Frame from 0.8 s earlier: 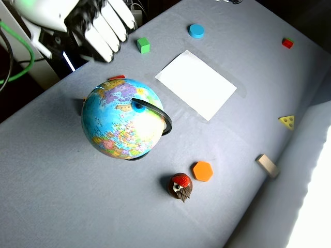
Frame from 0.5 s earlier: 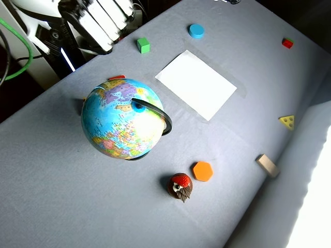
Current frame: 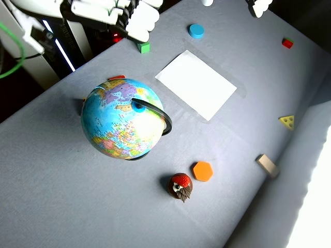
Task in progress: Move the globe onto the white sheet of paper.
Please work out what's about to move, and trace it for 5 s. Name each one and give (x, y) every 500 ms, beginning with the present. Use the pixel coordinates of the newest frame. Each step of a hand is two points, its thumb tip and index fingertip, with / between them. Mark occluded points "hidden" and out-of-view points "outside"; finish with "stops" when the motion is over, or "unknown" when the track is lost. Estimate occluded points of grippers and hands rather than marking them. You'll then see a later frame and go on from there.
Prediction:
globe on black stand: (125, 119) (125, 119) (125, 119) (125, 119) (125, 119) (126, 119) (135, 113) (157, 101) (175, 92) (192, 84) (204, 72)
left white robot hand: (116, 3)/(159, 3) (68, 17)/(119, 25) (41, 48)/(91, 63) (39, 87)/(83, 108) (48, 111)/(92, 130) (69, 124)/(113, 138) (88, 127)/(133, 139) (106, 116)/(150, 127) (123, 107)/(163, 116) (140, 98)/(175, 104) (157, 86)/(186, 92)
right white robot hand: (207, 5)/(258, 17) (191, 25)/(236, 38) (170, 40)/(211, 53) (155, 45)/(194, 60) (156, 46)/(192, 61) (154, 46)/(190, 63) (154, 47)/(188, 64) (155, 49)/(187, 66) (154, 49)/(186, 66) stops

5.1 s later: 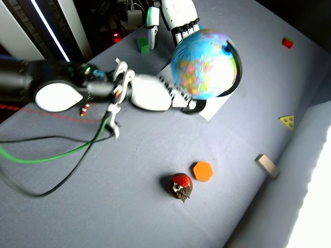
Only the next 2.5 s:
globe on black stand: (205, 69) (217, 60) (213, 63) stops
left white robot hand: (161, 83)/(188, 90) (175, 70)/(198, 79) (159, 75)/(188, 84) (114, 74)/(157, 96) (97, 50)/(133, 87) (88, 41)/(114, 71)
right white robot hand: (152, 49)/(184, 65) (152, 48)/(185, 66) (152, 48)/(184, 63) (152, 48)/(184, 63) (148, 42)/(182, 56) (134, 42)/(161, 59)

